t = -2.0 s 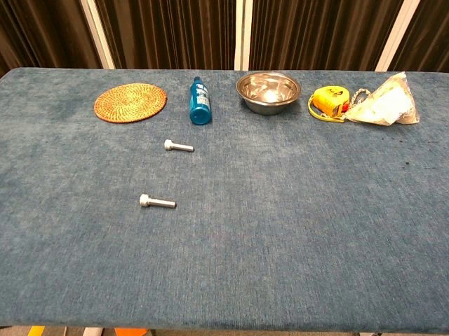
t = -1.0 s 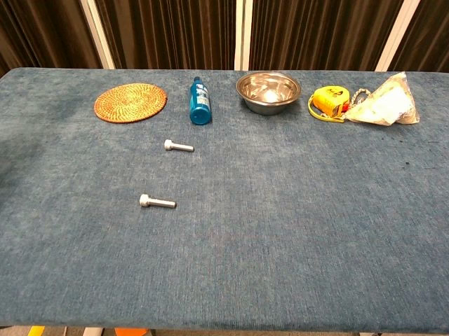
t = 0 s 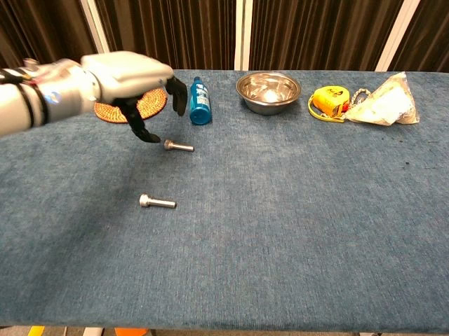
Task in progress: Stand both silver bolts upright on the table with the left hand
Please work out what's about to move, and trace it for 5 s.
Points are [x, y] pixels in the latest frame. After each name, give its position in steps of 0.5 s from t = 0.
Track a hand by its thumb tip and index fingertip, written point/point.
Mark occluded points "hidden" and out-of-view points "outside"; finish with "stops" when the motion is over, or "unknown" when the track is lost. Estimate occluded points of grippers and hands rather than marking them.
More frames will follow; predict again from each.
silver bolt: [178, 146] [178, 146] [178, 146] [178, 146] [178, 147] [179, 145] [179, 143] [176, 139] [172, 140] stops
five-fingered robot hand: [159, 140]/[181, 114] [176, 153]/[192, 133] [185, 152]/[192, 136] [187, 153]/[190, 144] [188, 154]/[190, 146] [188, 148]/[190, 141] [187, 143]/[188, 137] [182, 137]/[180, 130] [177, 136]/[172, 130] [177, 136]/[177, 123] [146, 138]/[158, 115]

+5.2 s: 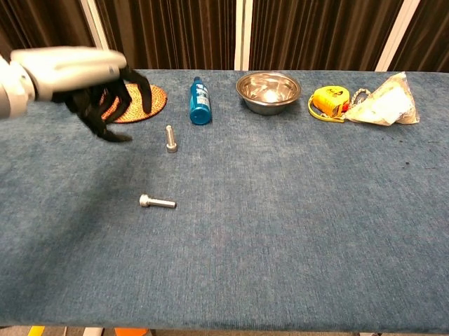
silver bolt: [156, 202] [156, 202] [156, 202] [155, 205] [156, 204] [159, 194] [160, 183] [157, 179] [156, 176] [153, 176] [152, 176]
five-fingered robot hand: [130, 139]/[147, 112] [152, 200]/[170, 178] [160, 209]/[170, 193] [165, 217]/[169, 206] [168, 215]/[169, 206] [168, 199]/[168, 192] [165, 183]/[165, 176] [163, 176]/[163, 170] [159, 170]/[160, 165] [152, 169]/[159, 158] [147, 168]/[166, 134]

